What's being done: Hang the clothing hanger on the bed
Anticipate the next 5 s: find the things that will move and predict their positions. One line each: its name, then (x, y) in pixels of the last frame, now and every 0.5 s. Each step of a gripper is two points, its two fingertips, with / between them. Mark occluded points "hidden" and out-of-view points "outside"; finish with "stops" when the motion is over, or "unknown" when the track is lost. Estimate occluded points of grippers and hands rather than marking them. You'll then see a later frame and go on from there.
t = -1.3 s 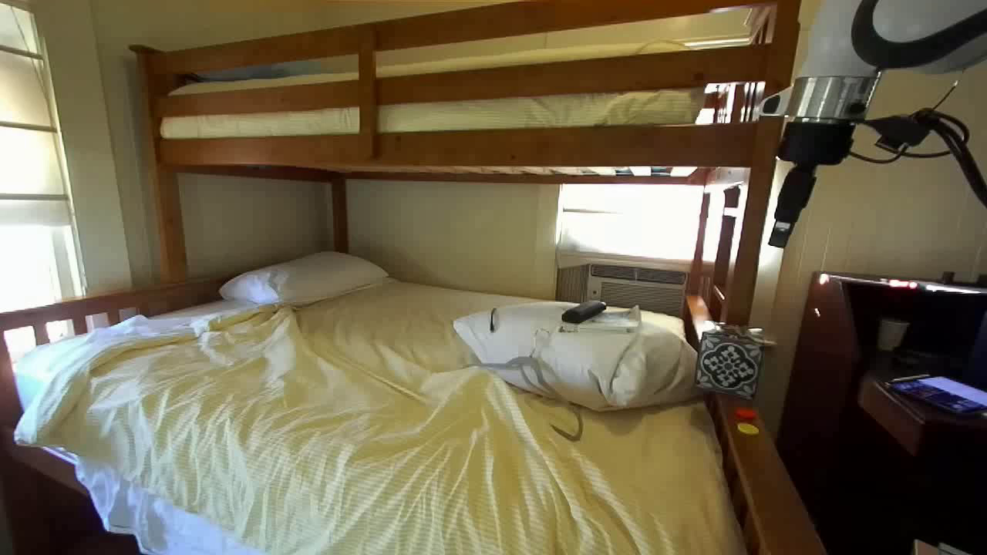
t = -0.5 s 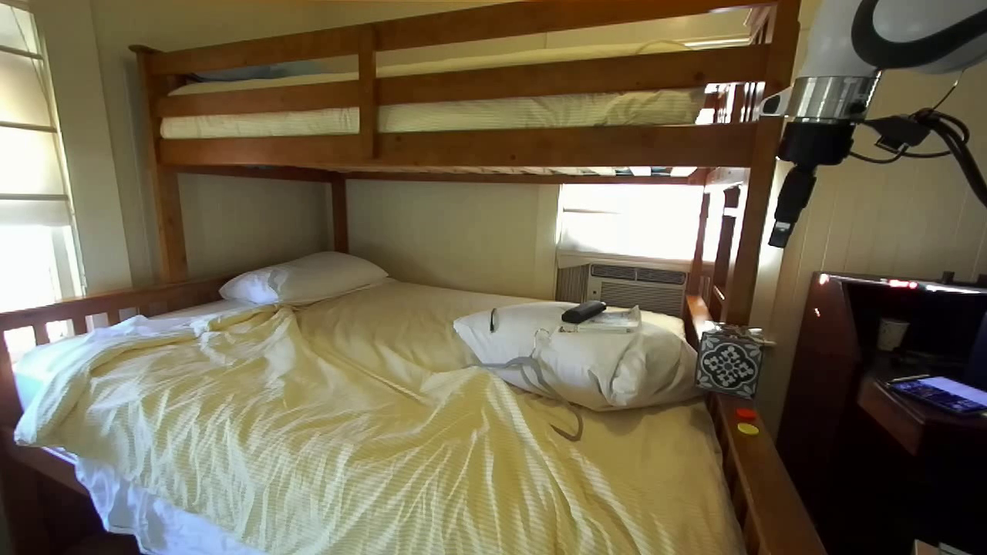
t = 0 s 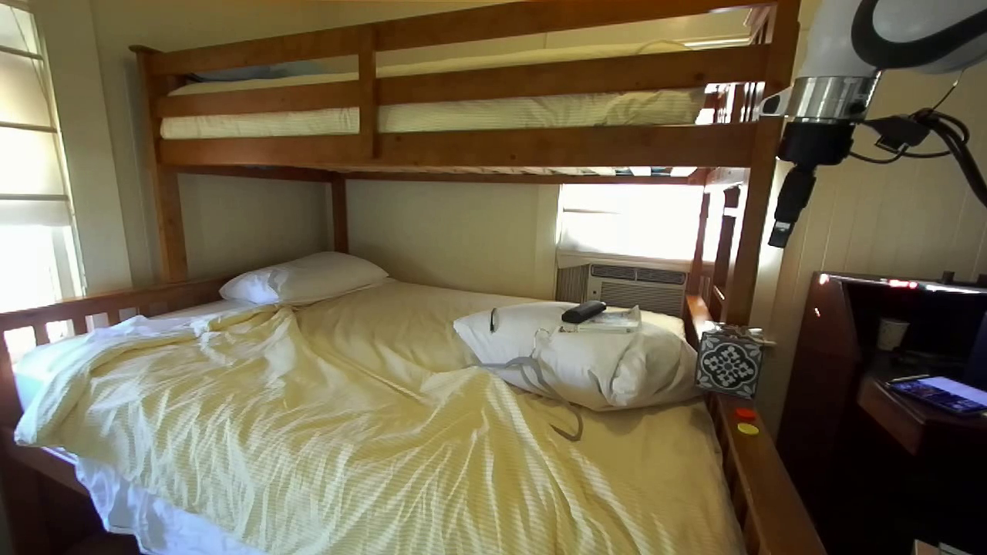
gripper: (783, 233)/(775, 245) (734, 238)/(722, 249) (666, 263)/(654, 273) (657, 287)/(643, 299) (645, 315)/(625, 325) (620, 363)/(595, 374) (612, 369)/(586, 379) (602, 384)/(576, 392) (586, 399)/(561, 407) (581, 407)/(556, 416) (567, 409)/(544, 417)

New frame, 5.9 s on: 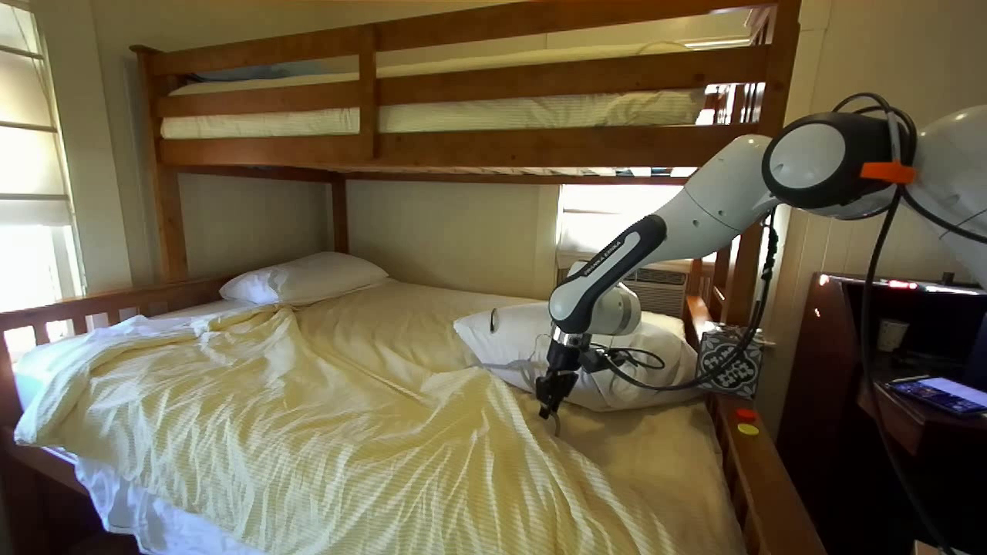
grey clothes hanger: (514, 382) (498, 366) (509, 342) (522, 318) (535, 293) (577, 293) (601, 277) (580, 230) (561, 197) (551, 186) (547, 174)
gripper: (553, 414)/(545, 417) (545, 386)/(544, 386) (548, 356)/(547, 357) (570, 317)/(569, 318) (578, 318)/(577, 319) (639, 303)/(638, 304) (667, 280)/(667, 281) (638, 241)/(637, 242) (608, 215)/(608, 216) (594, 211)/(593, 211) (599, 189)/(599, 189)

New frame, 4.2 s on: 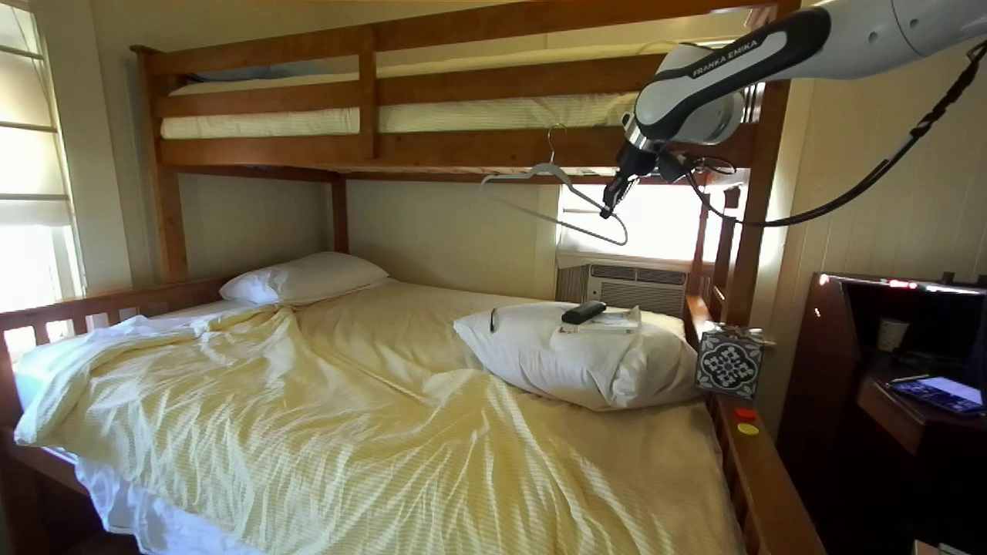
grey clothes hanger: (554, 193) (550, 181) (546, 170) (542, 164) (538, 163) stops
gripper: (606, 217)/(605, 217) (593, 197)/(592, 197) (601, 195)/(600, 195) (604, 186)/(603, 185) (601, 188)/(600, 187) (580, 190)/(579, 189) (585, 193)/(584, 193) (593, 190)/(592, 189) (588, 185)/(588, 184) stops

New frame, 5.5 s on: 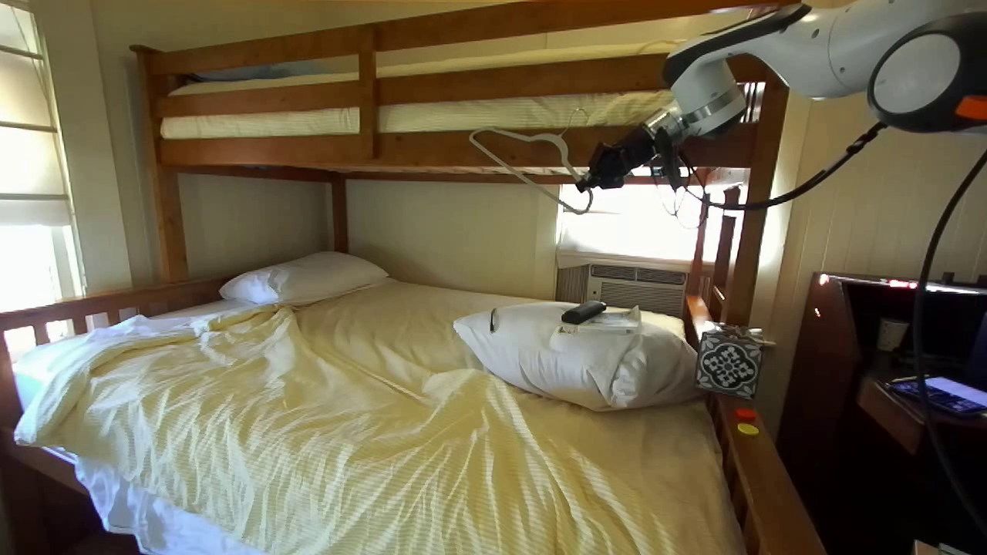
grey clothes hanger: (534, 159) (529, 173) (529, 165) (532, 155) (534, 154) (534, 164) (534, 177) (535, 178) (534, 183) (519, 166) (504, 160)
gripper: (580, 193)/(579, 191) (574, 200)/(573, 199) (574, 194)/(573, 193) (576, 184)/(576, 183) (578, 187)/(577, 186) (581, 195)/(580, 193) (581, 208)/(580, 206) (582, 200)/(581, 199) (569, 199)/(568, 198) (543, 174)/(542, 173) (545, 178)/(544, 176)

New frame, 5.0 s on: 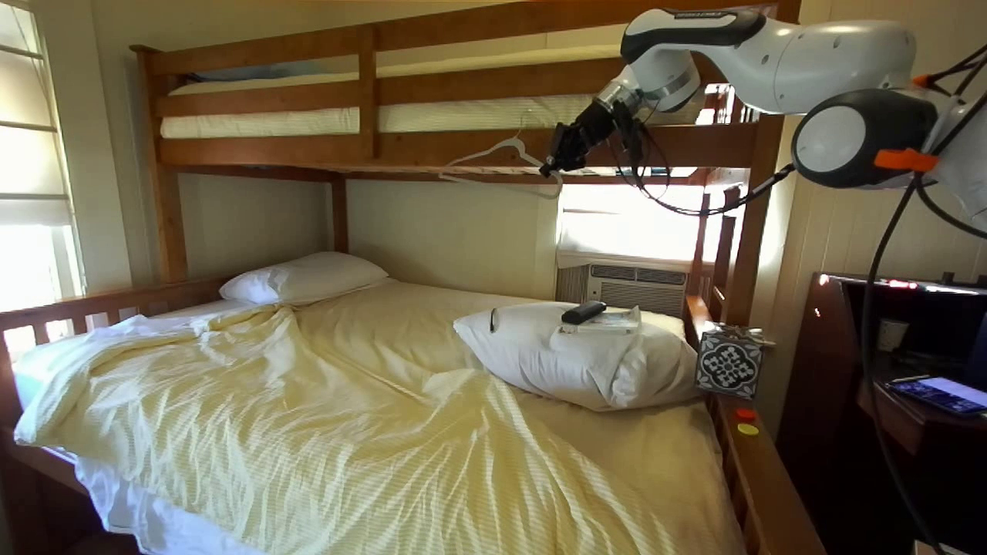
grey clothes hanger: (504, 160) (498, 160) (515, 150) (512, 144) (508, 139) (504, 139) (497, 139) (481, 142) (479, 143) (477, 147) (473, 159)
gripper: (545, 178)/(544, 176) (543, 177)/(542, 176) (560, 170)/(559, 169) (558, 171)/(557, 170) (551, 158)/(551, 156) (549, 155)/(548, 154) (537, 160)/(537, 158) (516, 165)/(515, 163) (508, 172)/(507, 170) (511, 183)/(510, 181) (511, 193)/(510, 191)

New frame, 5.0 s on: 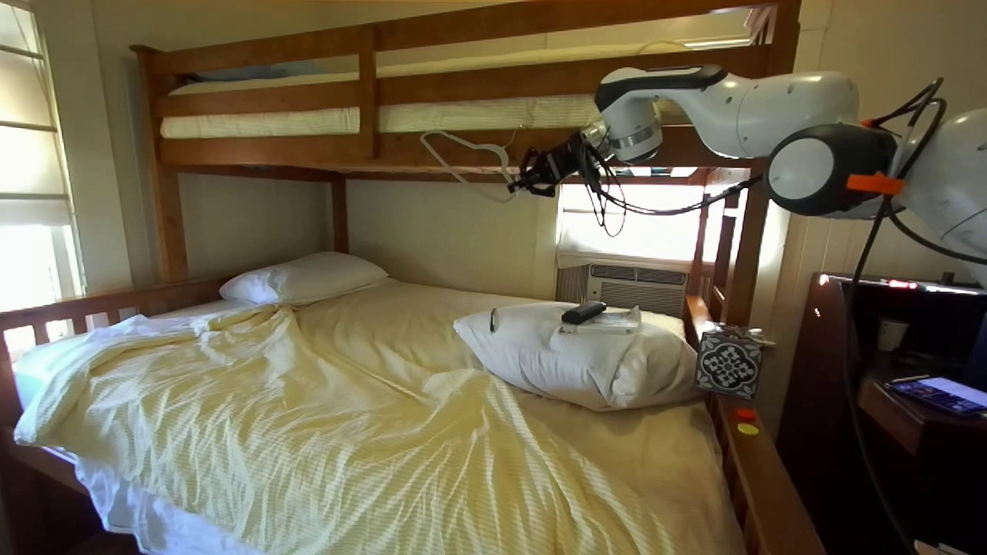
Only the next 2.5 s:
grey clothes hanger: (473, 159) (484, 170) (501, 182) (518, 186) stops
gripper: (511, 193)/(510, 191) (519, 205)/(514, 196) (547, 247)/(526, 227) (601, 243)/(569, 230) (632, 229)/(599, 226) unknown

